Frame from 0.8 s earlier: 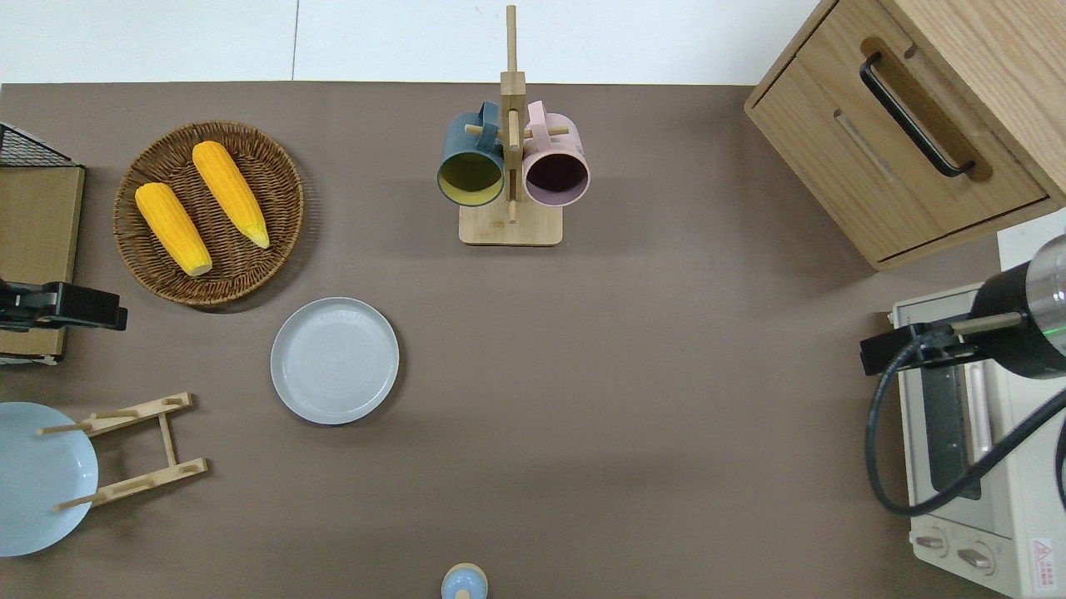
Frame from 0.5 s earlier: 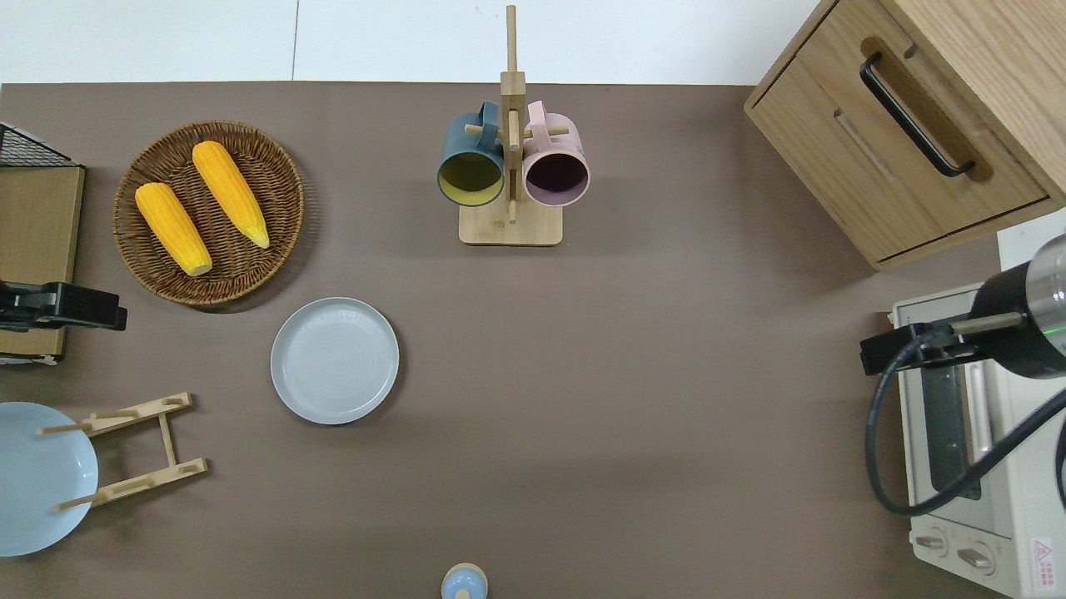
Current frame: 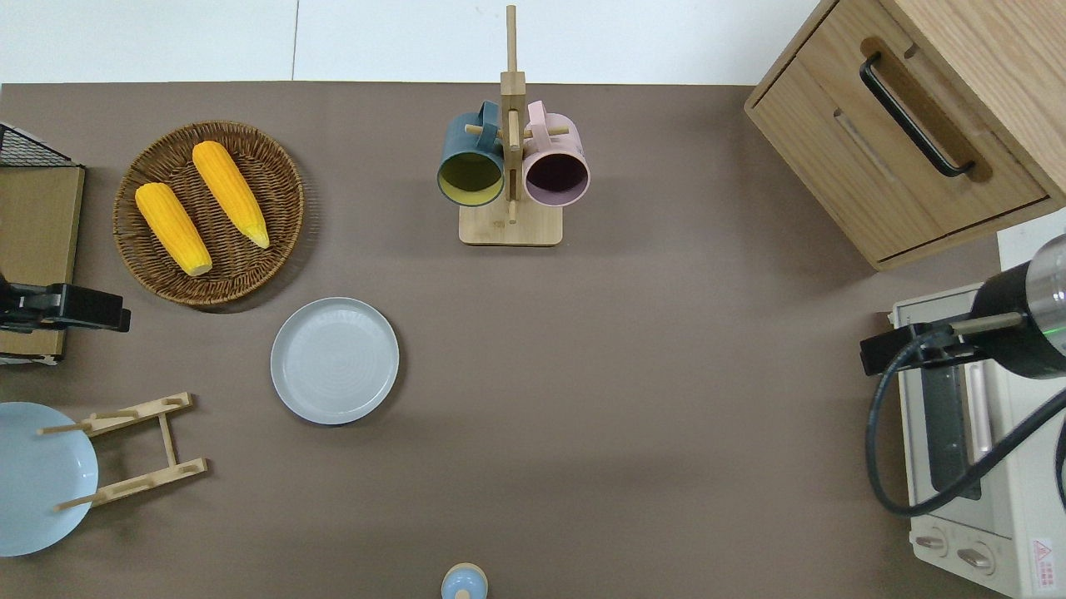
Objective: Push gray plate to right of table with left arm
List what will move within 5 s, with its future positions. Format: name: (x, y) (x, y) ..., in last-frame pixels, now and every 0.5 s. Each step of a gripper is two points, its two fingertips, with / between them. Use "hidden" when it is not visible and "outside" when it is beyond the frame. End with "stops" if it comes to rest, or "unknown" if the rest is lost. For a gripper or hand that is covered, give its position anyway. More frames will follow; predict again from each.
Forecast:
gray plate: (335, 359) (335, 359) (335, 359) (335, 359) (335, 359) (335, 359) (335, 359) (335, 364) (341, 373) (359, 374) (394, 375)
robot's left gripper: (125, 323)/(33, 325) (166, 327)/(80, 328) (207, 326)/(128, 328) (245, 343)/(174, 346) (283, 370)/(219, 374) (292, 377)/(231, 382) (301, 377)/(242, 383) (294, 379)/(256, 383) (277, 379)/(277, 379) (298, 377)/(298, 377) (374, 386)/(374, 386)

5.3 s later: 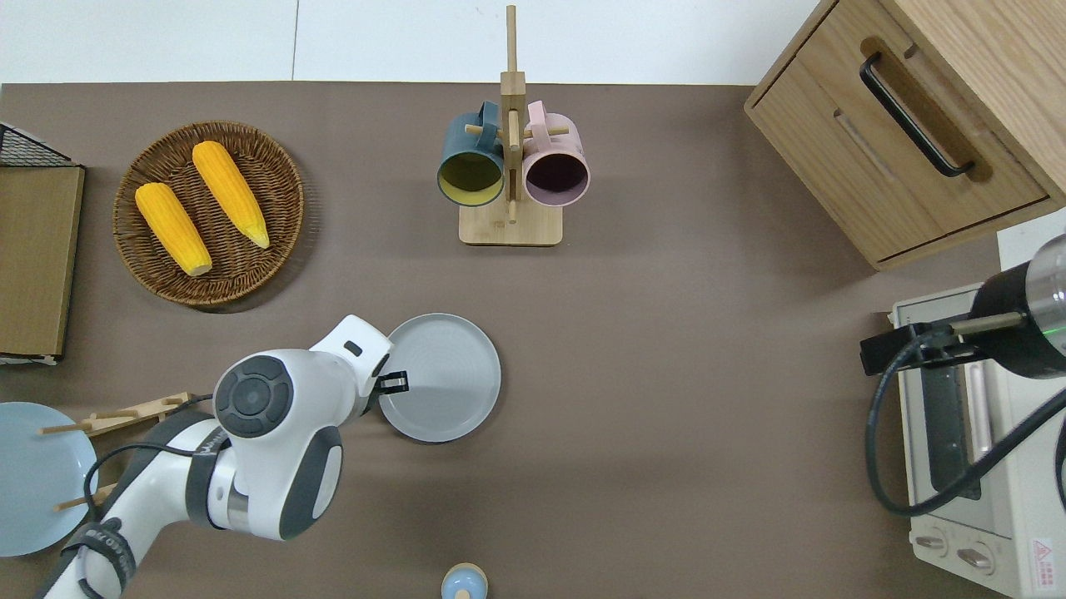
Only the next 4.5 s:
gray plate: (438, 378) (489, 384) (593, 384) (630, 383) (656, 383) (666, 383) stops
robot's left gripper: (414, 396)/(413, 396) (480, 404)/(480, 404) (533, 403)/(532, 404) (576, 402)/(576, 402) (603, 405)/(602, 406) (619, 392)/(579, 410) (620, 388)/(562, 410) (559, 376)/(496, 394) (478, 380)/(406, 392) (361, 377)/(280, 384)

